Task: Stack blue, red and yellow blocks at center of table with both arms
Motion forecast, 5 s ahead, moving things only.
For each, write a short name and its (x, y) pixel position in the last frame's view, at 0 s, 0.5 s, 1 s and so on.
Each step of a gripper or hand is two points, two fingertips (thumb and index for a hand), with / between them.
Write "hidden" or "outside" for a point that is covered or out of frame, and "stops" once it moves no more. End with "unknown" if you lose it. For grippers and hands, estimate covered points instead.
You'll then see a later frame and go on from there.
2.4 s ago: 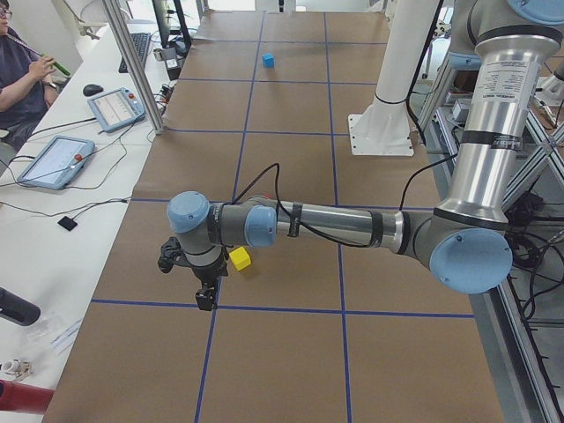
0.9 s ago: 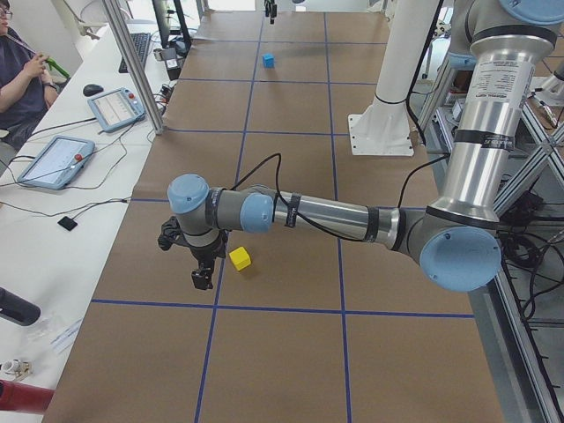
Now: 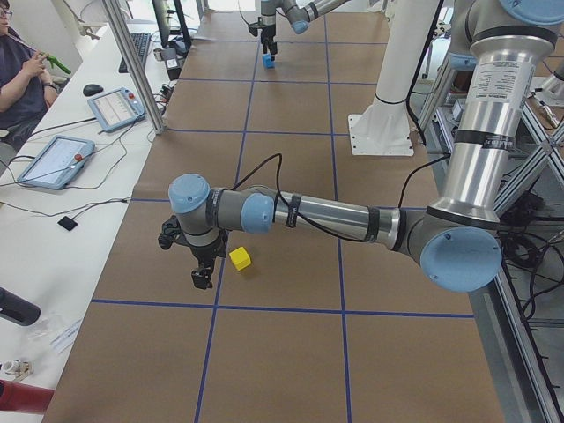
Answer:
blue block: (268, 60) (268, 60) (268, 60) (268, 60) (268, 60) (264, 63) (260, 66) (258, 77) (262, 107) (265, 125) (267, 126)
green-handled grabber stick: (39, 53) (39, 52) (37, 52) (35, 53) (34, 53) (31, 54) (28, 55) (30, 59) (47, 73) (56, 81) hidden
hand on the left: (40, 54)/(48, 56) (40, 53)/(47, 55) (45, 57)/(53, 60) (51, 62)/(60, 67) (57, 67)/(67, 73) (56, 71)/(65, 78) (54, 75)/(62, 83) (54, 79)/(61, 87) (56, 83)/(63, 88) (57, 88)/(62, 91) (55, 95)/(60, 98)
robot's left gripper: (209, 286)/(222, 259) (212, 282)/(224, 254) (213, 280)/(225, 252) (213, 279)/(225, 251) (213, 279)/(225, 251) (214, 273)/(226, 245) (214, 270)/(226, 242) (215, 268)/(226, 240) (215, 271)/(227, 242) stops
robot's right gripper: (272, 63)/(265, 56) (270, 62)/(262, 56) (265, 58)/(258, 52) (268, 62)/(261, 55) (270, 64)/(263, 58) (268, 64)/(264, 60) (261, 58)/(257, 54) (256, 84)/(255, 78) (256, 122)/(257, 116) (262, 131)/(263, 124) (265, 132)/(266, 125)

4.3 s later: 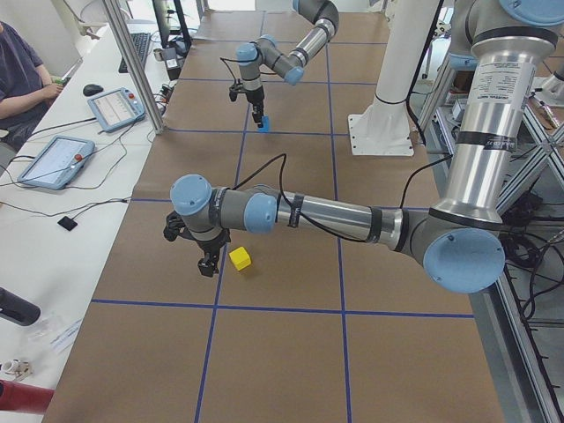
red block: hidden hidden hidden hidden hidden (264, 206) (264, 206) (264, 206) (263, 205) (263, 205) (262, 185)
hand on the left: (57, 85)/(63, 88) (56, 92)/(61, 95) (55, 98)/(59, 101) outside outside outside outside outside outside outside outside
robot's left gripper: (215, 271)/(227, 243) (217, 273)/(228, 244) (216, 272)/(228, 244) (214, 269)/(226, 242) (224, 261)/(230, 234) (235, 252)/(235, 227) (257, 215)/(253, 195) (268, 207)/(262, 189) (270, 211)/(264, 193) (269, 211)/(265, 199) (266, 198)/(264, 188)
robot's right gripper: (260, 129)/(261, 122) (264, 132)/(265, 125) (265, 131)/(266, 124) (262, 128)/(264, 116) (255, 104)/(256, 94) (251, 86)/(252, 77) (252, 78)/(251, 69) stops

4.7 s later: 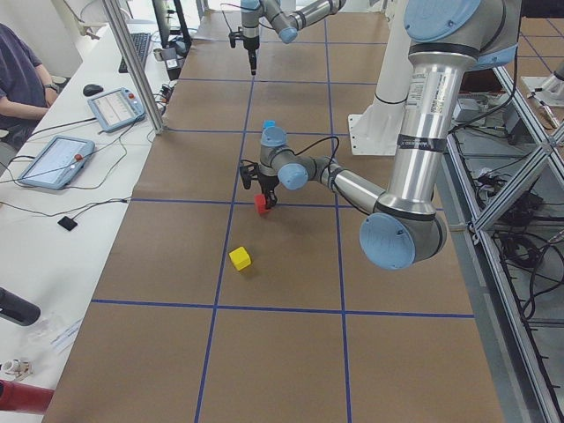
red block: (263, 204) (262, 172) (261, 140) (261, 118) (263, 119) stops
robot's left gripper: (268, 210)/(264, 199) (264, 179)/(263, 170) (265, 132)/(266, 124) (265, 127)/(267, 119) (266, 125)/(267, 118) (267, 125)/(268, 117) (269, 125)/(270, 118) (269, 125)/(270, 117) (269, 125)/(270, 117) (270, 126)/(271, 113) (257, 127)/(259, 113)
robot's right gripper: (253, 77)/(252, 67) (253, 77)/(252, 67) (251, 64)/(250, 55) (251, 56)/(251, 48) stops

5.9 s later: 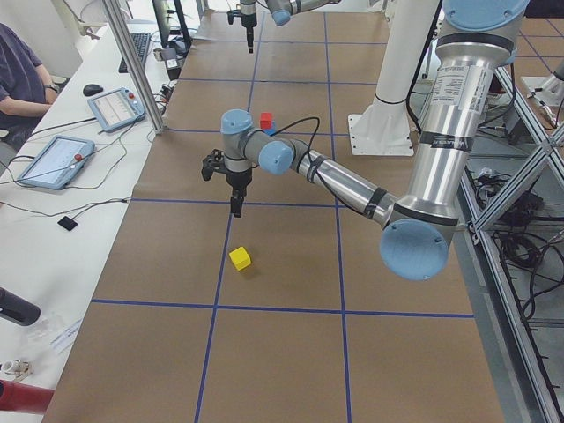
yellow block: (240, 258) (240, 258) (240, 258) (240, 258) (240, 258) (240, 258) (240, 259) (240, 258) (252, 207) (264, 157) (272, 121)
robot's left gripper: (238, 217)/(243, 198) (236, 238)/(229, 218) (234, 253)/(224, 233) (239, 264)/(229, 244) (244, 266)/(234, 246) (247, 267)/(237, 248) (247, 272)/(238, 254) (243, 262)/(238, 250) (241, 231)/(239, 219) (260, 156)/(260, 149) (276, 126)/(276, 119)

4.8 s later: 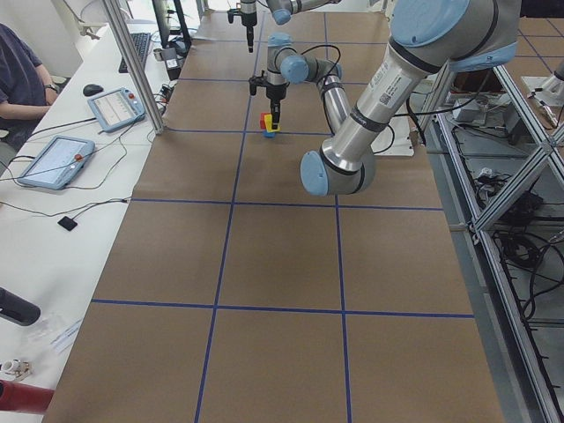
yellow block: (272, 123) (272, 116) (271, 109) stops
robot's left gripper: (274, 131)/(274, 125) (275, 120)/(275, 113) (274, 118)/(274, 111) (271, 117)/(272, 110) (270, 115)/(271, 109) (269, 115)/(270, 108) (269, 115)/(270, 108) (269, 116)/(270, 109) (270, 118)/(270, 107) (267, 113)/(267, 101) (253, 126)/(258, 112)

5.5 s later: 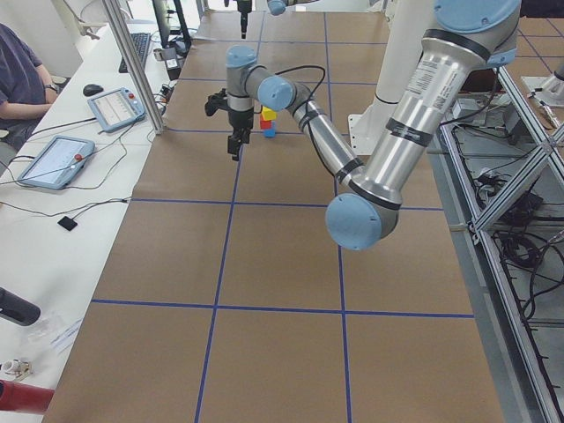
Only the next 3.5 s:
robot's left gripper: (211, 196)/(225, 176) (178, 286)/(199, 258) (201, 323)/(218, 292) (226, 305)/(237, 274) (239, 307)/(248, 277) stops
robot's right gripper: (243, 30)/(244, 22) (254, 12)/(254, 7) (269, 12)/(270, 6) (274, 13)/(275, 7) (276, 14)/(278, 8) (280, 11)/(282, 6) stops

